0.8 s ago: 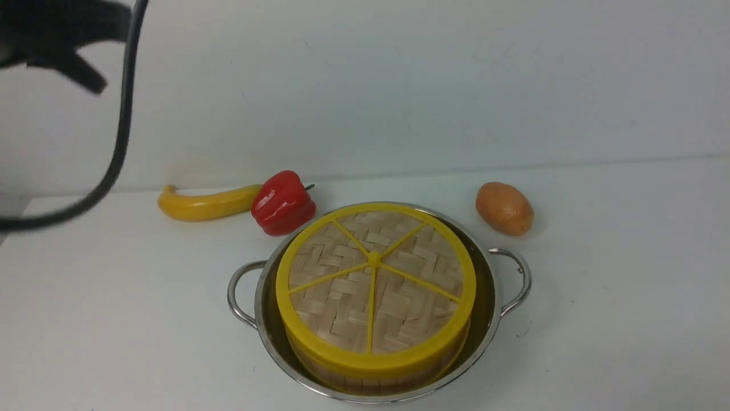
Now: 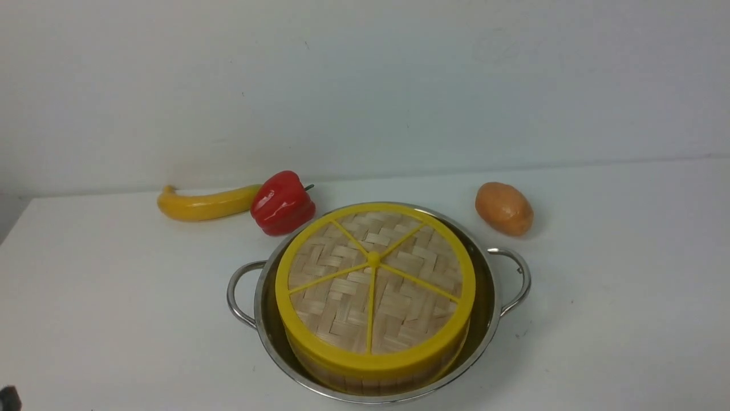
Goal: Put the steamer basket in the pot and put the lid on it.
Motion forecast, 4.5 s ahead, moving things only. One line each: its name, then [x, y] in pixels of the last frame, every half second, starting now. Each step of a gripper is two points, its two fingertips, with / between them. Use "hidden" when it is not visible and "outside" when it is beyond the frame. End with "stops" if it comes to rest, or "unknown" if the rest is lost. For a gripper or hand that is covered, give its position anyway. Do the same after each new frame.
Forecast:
robot's left gripper: outside/[19, 389] outside outside outside stops

